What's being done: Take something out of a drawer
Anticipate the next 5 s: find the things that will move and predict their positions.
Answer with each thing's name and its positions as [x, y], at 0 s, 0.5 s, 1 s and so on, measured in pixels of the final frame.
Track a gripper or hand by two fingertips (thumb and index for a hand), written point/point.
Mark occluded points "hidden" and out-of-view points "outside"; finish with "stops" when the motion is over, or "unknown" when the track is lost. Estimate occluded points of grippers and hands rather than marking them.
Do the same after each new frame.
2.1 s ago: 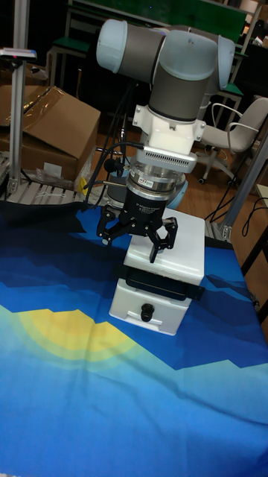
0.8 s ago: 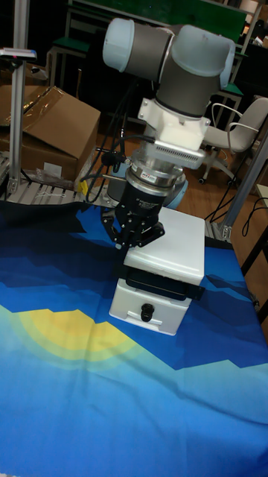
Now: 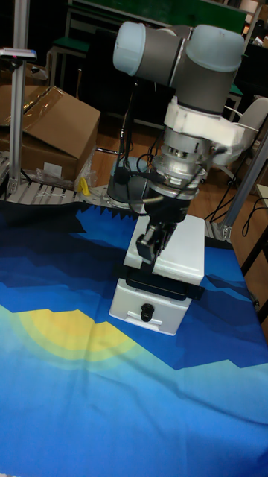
black two-finger gripper: [144, 275]/[146, 274] [149, 279]/[150, 278] [151, 283]/[152, 280] [150, 281]/[151, 279] [149, 280]/[150, 278] [150, 280]/[151, 278] [151, 279]/[152, 277] [151, 280]/[152, 278] [148, 279]/[149, 277] [147, 279]/[150, 271] [146, 280]/[152, 265]
hand on the left: outside outside outside outside [213, 245]/[213, 210] [208, 247]/[204, 215] [202, 250]/[194, 220] [202, 250]/[194, 220] [202, 250]/[194, 220] [202, 249]/[192, 218] [202, 248]/[191, 216]

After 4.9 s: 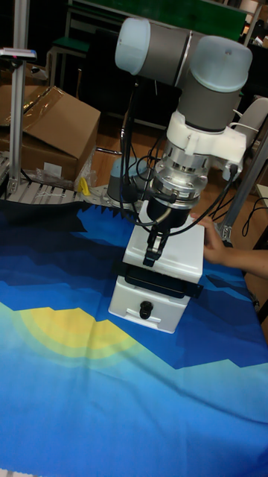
black two-finger gripper: [146, 279]/[151, 266] [147, 284]/[155, 263] [148, 287]/[157, 266] [150, 290]/[157, 271] [150, 288]/[154, 277] [150, 288]/[152, 281] [150, 288]/[151, 284] [148, 289]/[149, 285] stops

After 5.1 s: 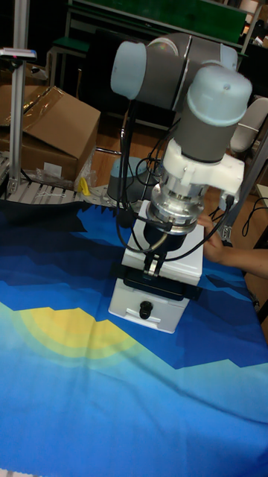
white drawer with black handle: [162, 264] [162, 264] [162, 264] [162, 264] [161, 266] [161, 269] [160, 273] [159, 278] [158, 281] [157, 284] [157, 285]
black two-finger gripper: [147, 288]/[148, 285] [149, 289]/[150, 285] [151, 289]/[152, 285] [152, 289]/[154, 285] [151, 292]/[153, 288] [150, 295]/[152, 292] [151, 301]/[152, 298] [149, 307]/[150, 304] [146, 310]/[148, 306] [143, 312]/[145, 308] [145, 304]/[148, 302]

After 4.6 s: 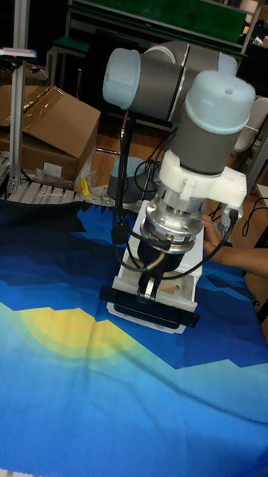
white drawer with black handle: [157, 285] [157, 285] [157, 285] [158, 283] [160, 272] [163, 263] [163, 262] stops
black two-finger gripper: [143, 312]/[144, 308] [146, 303]/[149, 301] [149, 293]/[154, 293] [151, 288]/[159, 289] [147, 288]/[169, 292] [144, 288]/[173, 293] [141, 289]/[154, 291] [141, 287]/[144, 288] [145, 283]/[149, 283] [150, 278]/[153, 278] [151, 276]/[154, 276]
hand on the right: outside outside outside outside outside [207, 310]/[176, 309] [203, 301]/[176, 303] [206, 302]/[183, 304] [221, 316]/[201, 317] [236, 330]/[219, 330] [245, 339]/[230, 338]

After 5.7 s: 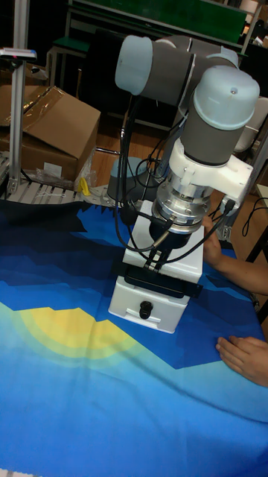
white drawer with black handle: [163, 261] [163, 261] [163, 262] [163, 263] [162, 265] [160, 272] [159, 279] [158, 285] stops
black two-finger gripper: [147, 280]/[149, 278] [148, 283]/[150, 280] [149, 286]/[151, 283] [151, 288]/[152, 286] [152, 291]/[154, 288] [149, 300]/[151, 297] [148, 310]/[149, 307] [148, 318]/[149, 315] [146, 318]/[147, 315] [145, 318]/[146, 315] [144, 318]/[145, 315]
hand on the right: [245, 339]/[230, 337] [245, 339]/[230, 337] [245, 339]/[230, 337] [245, 339]/[230, 337] [245, 339]/[230, 337] [237, 340]/[224, 341] [234, 341]/[221, 342] stops

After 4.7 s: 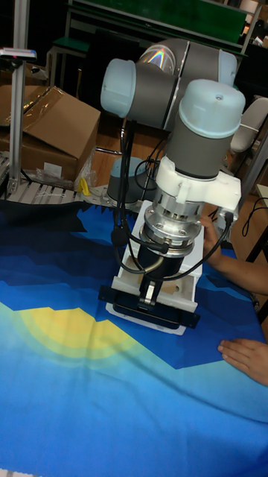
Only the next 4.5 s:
white drawer with black handle: [157, 285] [157, 285] [157, 285] [158, 287] [158, 290] [158, 293] [156, 297] [155, 301] stops
black two-finger gripper: [144, 318]/[145, 315] [144, 318]/[145, 315] [144, 318]/[145, 315] [144, 321]/[145, 318] [145, 324]/[146, 321] [143, 326]/[144, 323] [140, 329]/[142, 326] [139, 331]/[143, 328] [143, 329]/[161, 326] [148, 327]/[180, 324]
hand on the right: [234, 341]/[221, 342] [234, 341]/[221, 342] [234, 341]/[221, 342] [245, 356]/[229, 360] [259, 375]/[240, 382] [261, 374]/[244, 378] [261, 366]/[249, 366] [260, 360]/[253, 355] stops

